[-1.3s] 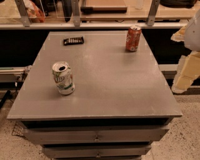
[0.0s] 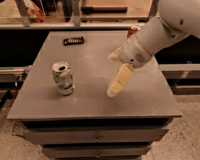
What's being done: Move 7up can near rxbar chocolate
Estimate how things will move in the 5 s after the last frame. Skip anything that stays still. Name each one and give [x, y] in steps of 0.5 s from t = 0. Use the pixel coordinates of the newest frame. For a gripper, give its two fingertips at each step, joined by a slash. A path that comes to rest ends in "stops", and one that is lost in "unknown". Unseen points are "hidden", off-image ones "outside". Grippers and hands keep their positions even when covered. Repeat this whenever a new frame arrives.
white and green 7up can: [63, 78] [63, 78] [63, 78] [63, 78] [63, 78] [65, 74] [66, 70] [66, 66] [66, 65] [66, 49] [69, 30]
robot gripper: [110, 93]/[109, 58] [91, 92]/[91, 57] [78, 92]/[82, 56] [72, 92]/[77, 56] [66, 97]/[72, 60] [65, 88]/[71, 59] [64, 79]/[70, 57] [62, 73]/[70, 56] [62, 72]/[70, 55] [62, 55]/[69, 39] [65, 37]/[73, 22]

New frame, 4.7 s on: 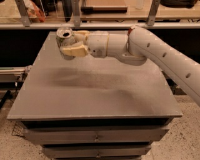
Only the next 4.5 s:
white and green 7up can: [66, 43] [71, 24] [78, 18] [82, 24] [88, 28] [90, 33] [88, 36] stops
robot gripper: [62, 50]/[69, 33] [66, 30]/[74, 16] [72, 23]/[82, 10] [77, 28]/[86, 17] [83, 31]/[92, 21] [84, 36]/[94, 27] [82, 38]/[92, 29] [79, 40]/[96, 29] [76, 44]/[102, 28] [82, 54]/[108, 31]

